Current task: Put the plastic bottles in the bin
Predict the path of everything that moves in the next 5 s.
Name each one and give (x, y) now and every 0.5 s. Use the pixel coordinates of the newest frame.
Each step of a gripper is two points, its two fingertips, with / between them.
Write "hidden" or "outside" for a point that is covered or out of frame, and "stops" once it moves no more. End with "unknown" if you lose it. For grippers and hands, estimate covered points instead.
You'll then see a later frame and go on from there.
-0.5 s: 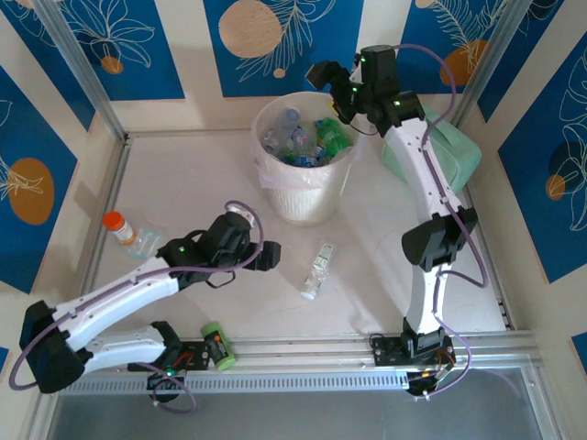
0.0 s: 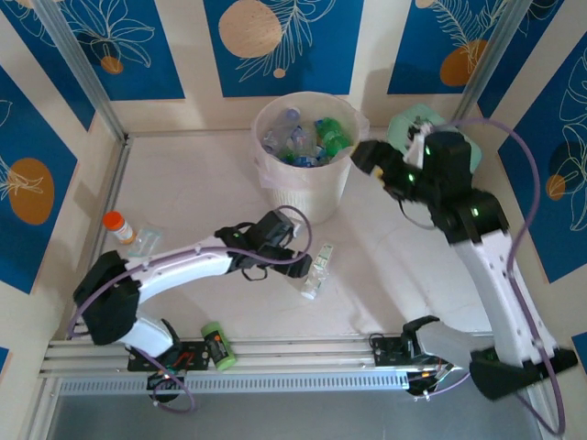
clear plastic bottle with white label: (317, 270) (317, 270) (317, 270) (318, 271) (318, 272) (321, 272) (343, 153) (327, 128) (323, 139) stops
robot's left gripper: (280, 254)/(305, 265) (292, 260)/(316, 276) (232, 230)/(266, 235) (220, 228)/(253, 229) (218, 229)/(252, 229) (213, 226)/(247, 224) (205, 223)/(238, 218) (195, 224)/(228, 215) (198, 227)/(230, 218) stops
robot's right gripper: (355, 151)/(377, 170) (365, 237)/(389, 257) (324, 261)/(354, 273) (312, 252)/(342, 263) (318, 257)/(338, 263) (317, 253)/(336, 258) (347, 129)/(364, 136) (325, 111)/(343, 119) (324, 110)/(350, 121) (312, 114)/(325, 118) (323, 118)/(335, 123)

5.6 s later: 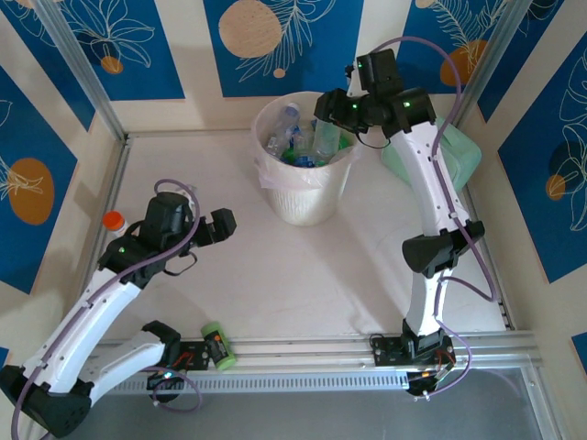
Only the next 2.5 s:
robot's left gripper: (197, 227)/(229, 218) (196, 228)/(228, 219) (181, 213)/(216, 206) (150, 232)/(185, 226) (156, 221)/(188, 216) (166, 211)/(198, 210)
robot's right gripper: (320, 112)/(335, 117) (317, 118)/(332, 123) (342, 124)/(371, 131) (391, 237)/(426, 245) (387, 213)/(418, 220) (377, 204)/(407, 207)

